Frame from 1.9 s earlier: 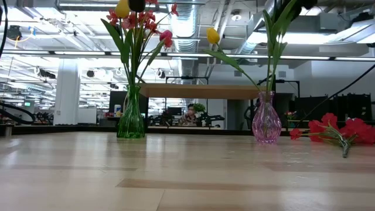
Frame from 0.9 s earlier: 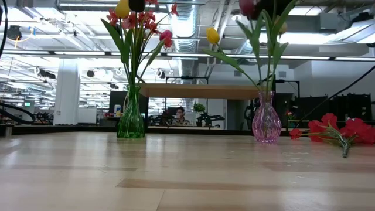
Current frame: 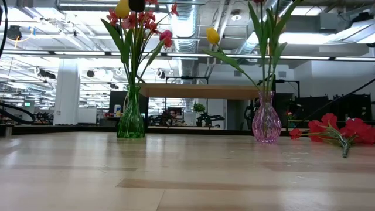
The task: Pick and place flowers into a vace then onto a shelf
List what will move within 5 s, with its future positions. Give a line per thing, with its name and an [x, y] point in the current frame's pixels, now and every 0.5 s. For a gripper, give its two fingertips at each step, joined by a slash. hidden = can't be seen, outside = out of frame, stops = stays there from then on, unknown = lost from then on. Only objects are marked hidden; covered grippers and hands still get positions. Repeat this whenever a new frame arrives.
red flower bunch: [339, 133] [339, 133] [339, 133] [339, 133] [339, 133] [339, 133] [339, 133] [339, 133] [339, 133] [334, 133] [320, 135]
robot's right gripper: outside outside outside/[322, 14] [328, 28]/[337, 41] [341, 73]/[362, 73] [344, 110]/outside [335, 133]/[369, 128] [331, 142]/[367, 138] [338, 152]/[371, 147] [342, 153]/[352, 152] [343, 153]/[351, 153]

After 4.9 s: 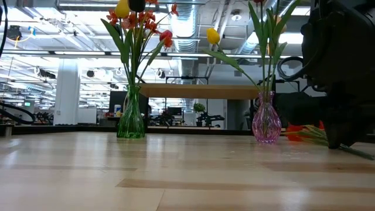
red flower bunch: [321, 135] [314, 134] [317, 120] [319, 106] [320, 94] [314, 90] [309, 85] [308, 74] [302, 50] [284, 2] hidden
robot's right gripper: [342, 153]/[351, 152] [346, 153]/[348, 153] [356, 144]/[356, 144] [374, 120]/[374, 120] [374, 78]/[374, 78] [361, 87]/[361, 87] [335, 84]/[335, 84] [326, 72]/[326, 72] [323, 55]/[323, 55] [287, 1]/[287, 1] outside

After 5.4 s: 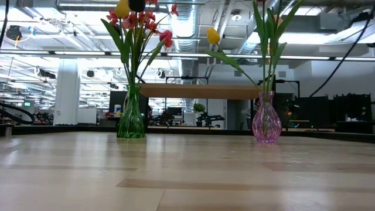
red flower bunch: hidden hidden hidden hidden hidden hidden hidden [187, 1] [181, 2] [173, 4] hidden

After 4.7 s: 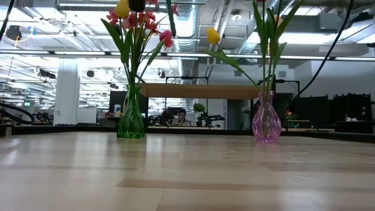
red flower bunch: [169, 5] hidden hidden hidden hidden hidden hidden [291, 9] [287, 19] [283, 25] [277, 31]
robot's right gripper: outside outside outside outside outside outside outside outside [286, 11]/[286, 11] [280, 17]/[280, 17] [270, 24]/[270, 24]

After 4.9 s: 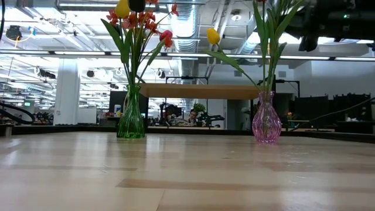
red flower bunch: [278, 30] [274, 34] [273, 36] [272, 39] [271, 40] [272, 40] [272, 41] [270, 41] [270, 42] [270, 44] [270, 46]
robot's right gripper: [272, 22]/[272, 22] [265, 31]/[265, 31] [263, 36]/[263, 36] [260, 44]/[260, 44] [260, 45]/[260, 45] [260, 46]/[260, 47] [259, 43]/[259, 46] [259, 49]/[259, 50] [259, 47]/[259, 49] [260, 56]/[260, 58] [259, 50]/[260, 54]

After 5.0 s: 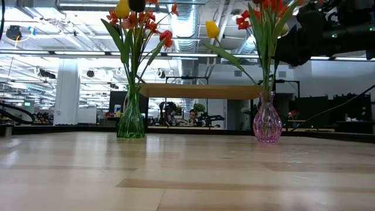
yellow tulip: [236, 62] [235, 62] [234, 57] stops
robot's right gripper: [259, 50]/[260, 54] [258, 47]/[259, 52] [261, 52]/[261, 57] [271, 49]/[269, 54] [282, 53]/[280, 58] [294, 58]/[293, 66] [302, 67]/[300, 75] [305, 76]/[303, 84] [298, 78]/[298, 84] [289, 82]/[291, 88] [283, 89]/[286, 94]

